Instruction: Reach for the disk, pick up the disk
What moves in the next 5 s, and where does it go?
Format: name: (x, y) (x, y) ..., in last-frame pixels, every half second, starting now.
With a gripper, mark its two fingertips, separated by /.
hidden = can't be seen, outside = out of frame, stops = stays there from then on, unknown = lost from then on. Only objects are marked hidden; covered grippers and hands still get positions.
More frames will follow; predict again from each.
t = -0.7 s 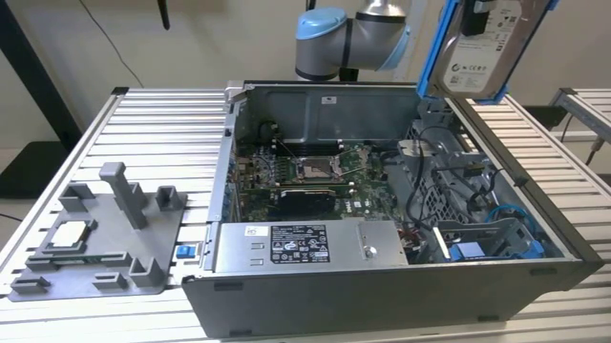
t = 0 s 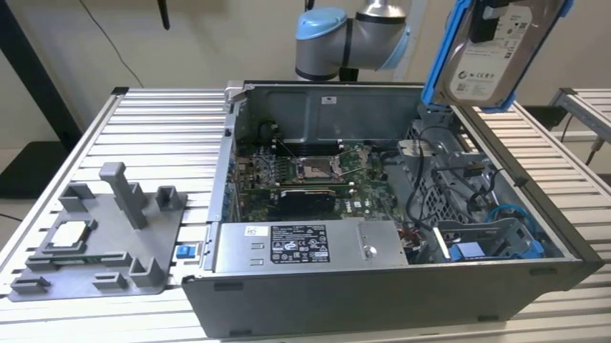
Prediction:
hard drive in blue caddy: (493, 47) (499, 52) (506, 57) (513, 62) (520, 68) (526, 74) (531, 81) (537, 88) (541, 96) (538, 104) (536, 112)
gripper: (480, 35)/(480, 35) (486, 40)/(486, 40) (492, 44)/(492, 44) (499, 50)/(499, 50) (506, 55)/(506, 55) (513, 61)/(513, 61) (521, 67)/(521, 67) (528, 73)/(528, 73) (534, 82)/(534, 82) (531, 94)/(531, 94) (526, 104)/(526, 104)

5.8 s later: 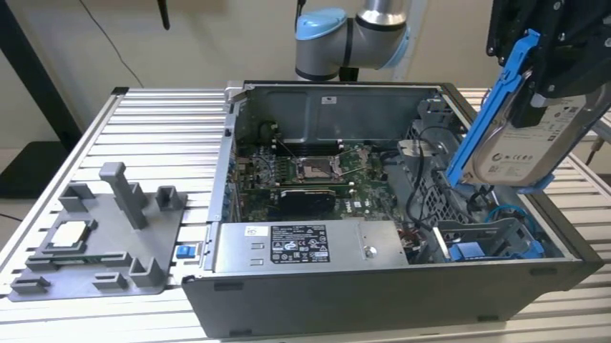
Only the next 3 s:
hard drive in blue caddy: (532, 125) (529, 131) (526, 138) (526, 144) (528, 151) (531, 159) (532, 163)
gripper: (519, 118)/(519, 118) (515, 126)/(515, 126) (512, 131)/(512, 131) (512, 132)/(512, 132) (514, 138)/(514, 138) (518, 147)/(518, 147) (520, 155)/(520, 155)

